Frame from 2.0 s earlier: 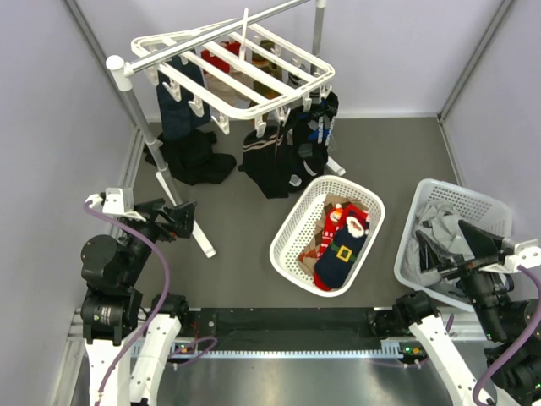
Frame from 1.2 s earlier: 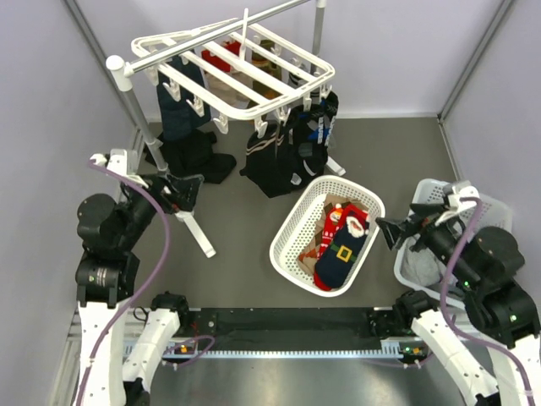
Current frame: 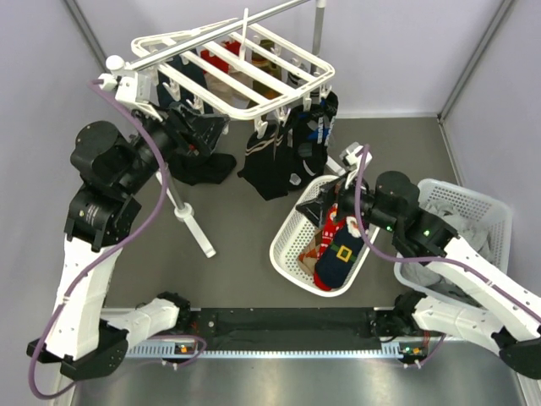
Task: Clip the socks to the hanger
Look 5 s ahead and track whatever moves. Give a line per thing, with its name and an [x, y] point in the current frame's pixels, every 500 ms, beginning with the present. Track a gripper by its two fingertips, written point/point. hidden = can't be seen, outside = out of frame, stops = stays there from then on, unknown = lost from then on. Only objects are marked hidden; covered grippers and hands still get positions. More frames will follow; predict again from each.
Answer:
robot's left gripper: [200, 111]/[226, 115] [197, 113]/[219, 116] [199, 120]/[221, 124] [212, 118]/[227, 121] [211, 111]/[218, 112] [218, 116]/[222, 117] [239, 119]/[242, 121] [249, 118]/[252, 120] [254, 118]/[257, 120] [258, 120]/[260, 122] [256, 124]/[258, 125]
robot's right gripper: [297, 205]/[320, 187] [277, 196]/[301, 175] [267, 189]/[291, 168] [265, 191]/[286, 167] [260, 190]/[279, 161] [239, 171]/[256, 139] [240, 162]/[255, 132] [250, 151]/[264, 124] [253, 147]/[268, 120] [256, 143]/[263, 128] [258, 144]/[260, 139]

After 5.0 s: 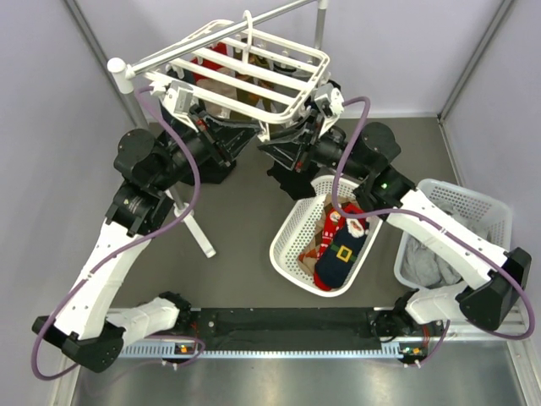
robot's left gripper: [255, 124]/[258, 125] [226, 122]/[247, 134] [233, 126]/[257, 136] [244, 129]/[267, 134] [247, 125]/[264, 125] [255, 127]/[258, 127] [247, 126]/[251, 126] [247, 126]/[251, 126] [248, 126]/[252, 127] [251, 125]/[255, 125] [252, 124]/[256, 125]
robot's right gripper: [258, 144]/[260, 139] [251, 143]/[254, 138] [252, 143]/[257, 139] [253, 141]/[258, 137] [253, 140]/[258, 136] [254, 142]/[258, 139] [261, 174]/[285, 158] [317, 209]/[346, 207] [346, 217]/[362, 221] [347, 221]/[359, 224] [352, 222]/[361, 226]

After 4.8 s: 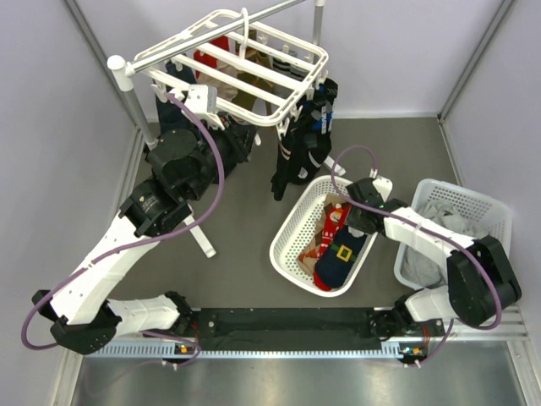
navy Santa sock with gold buckle: [342, 247] [342, 247] [344, 243] [323, 227] [301, 210] [282, 192] [282, 189] [282, 189] [281, 186] [281, 181] [279, 178]
robot's right gripper: [352, 221]/[361, 225] [353, 224]/[355, 225] [358, 213]/[358, 213] [327, 196]/[327, 195] [295, 184]/[295, 184] [284, 170]/[284, 170] [282, 166]/[282, 166] [283, 168]/[284, 167] [281, 165]/[281, 165] [282, 158]/[282, 158] [275, 153]/[275, 153]

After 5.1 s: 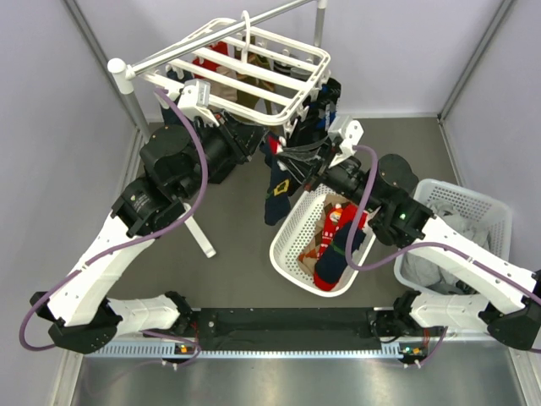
navy Santa sock with gold buckle: [278, 178] [277, 175] [281, 172] [287, 171] [292, 168] [286, 165] [274, 164] [289, 158] [302, 156] [305, 161] [294, 170]
robot's left gripper: [262, 127]/[265, 127] [232, 125]/[260, 125] [191, 136]/[224, 141] [204, 128]/[234, 134] [218, 118]/[235, 120] [222, 115]/[225, 115] [235, 121]/[238, 122] [263, 128]/[266, 129] [264, 133]/[266, 134] stops
robot's right gripper: [275, 151]/[275, 151] [273, 147]/[273, 147] [281, 143]/[281, 143] [287, 146]/[287, 145] [296, 144]/[297, 143] [298, 146]/[302, 142] [290, 162]/[303, 141] [253, 174]/[261, 155] [261, 158]/[272, 144] [265, 147]/[274, 134] [271, 141]/[273, 137]

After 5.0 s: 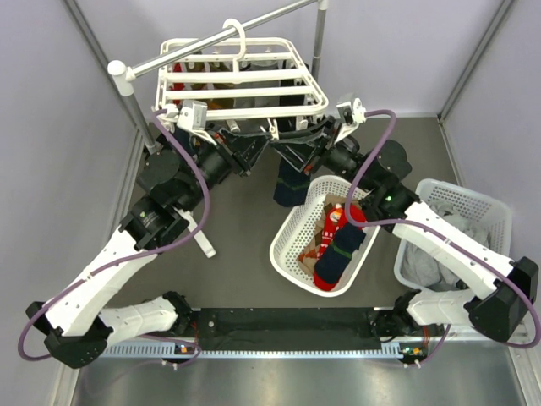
white plastic clip hanger: [240, 79] [239, 79] [237, 76] [237, 74] stops
navy sock with green stripe: [341, 245] [341, 245] [341, 245] [341, 245] [341, 245] [341, 245] [341, 245] [341, 245] [342, 247] [343, 246] [348, 234]
robot's left gripper: [267, 134]/[269, 134] [258, 135]/[272, 138] [252, 127]/[277, 128] [255, 130]/[272, 126] [258, 133]/[272, 130] [264, 129]/[267, 128] [262, 124]/[263, 124] [259, 124]/[260, 124] [257, 123]/[257, 123] [260, 125]/[261, 124] [263, 122]/[264, 122]
robot's right gripper: [271, 140]/[273, 137] [271, 140]/[273, 136] [267, 141]/[271, 136] [268, 144]/[271, 139] [268, 147]/[272, 142] [270, 144]/[274, 140] [268, 175]/[284, 155] [324, 208]/[347, 201] [345, 238]/[360, 241] [346, 235]/[352, 238] [354, 218]/[354, 218]

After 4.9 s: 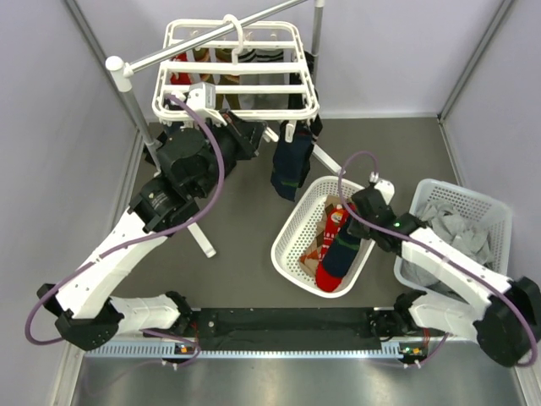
navy Santa sock with gold buckle: [292, 162] [295, 157] [294, 157] [295, 155] [296, 155] [297, 154] [298, 153] stops
navy sock with green stripe: [347, 239] [345, 219] [304, 203] [283, 174] [284, 171] [285, 168] [285, 165] [283, 162] [283, 159] [282, 157] [285, 153]
robot's left gripper: [262, 123]/[263, 123] [263, 120]/[264, 120] [264, 121]/[264, 121] [264, 122]/[264, 122] [263, 122]/[263, 122] [262, 121]/[263, 121] [264, 122]/[264, 122] [264, 122]/[265, 122] [265, 122]/[266, 122] [248, 122]/[274, 121] [205, 127]/[234, 131]
robot's right gripper: [353, 226]/[353, 226] [345, 211]/[346, 211] [304, 202]/[305, 202] [284, 174]/[284, 174] [284, 167]/[284, 166] [288, 167]/[289, 167] [284, 162]/[285, 161] [283, 153]/[284, 152] [279, 150]/[280, 149] [278, 147]/[279, 146] [283, 142]/[283, 141]

